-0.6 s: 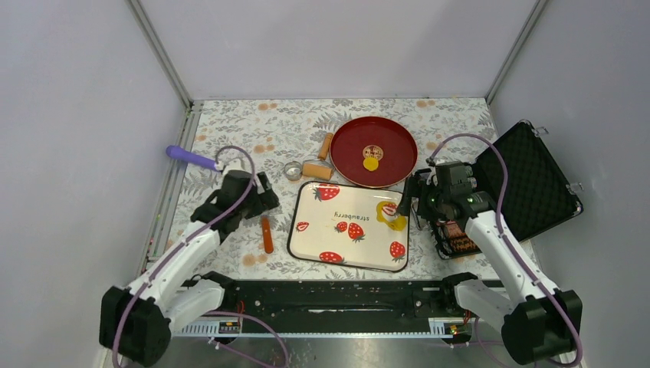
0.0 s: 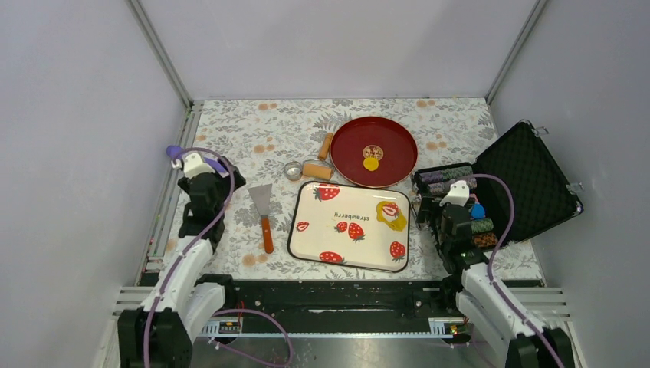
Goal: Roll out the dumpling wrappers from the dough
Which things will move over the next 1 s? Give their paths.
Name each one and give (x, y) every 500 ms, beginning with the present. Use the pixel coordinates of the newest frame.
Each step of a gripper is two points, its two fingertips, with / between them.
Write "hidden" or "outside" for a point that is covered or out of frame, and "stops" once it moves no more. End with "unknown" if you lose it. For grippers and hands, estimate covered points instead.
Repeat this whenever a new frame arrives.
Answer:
robot's left gripper: (209, 182)/(235, 167) (217, 188)/(244, 181) (217, 180)/(245, 174)
robot's right gripper: (423, 203)/(452, 205) (432, 178)/(459, 183) (429, 175)/(456, 180)

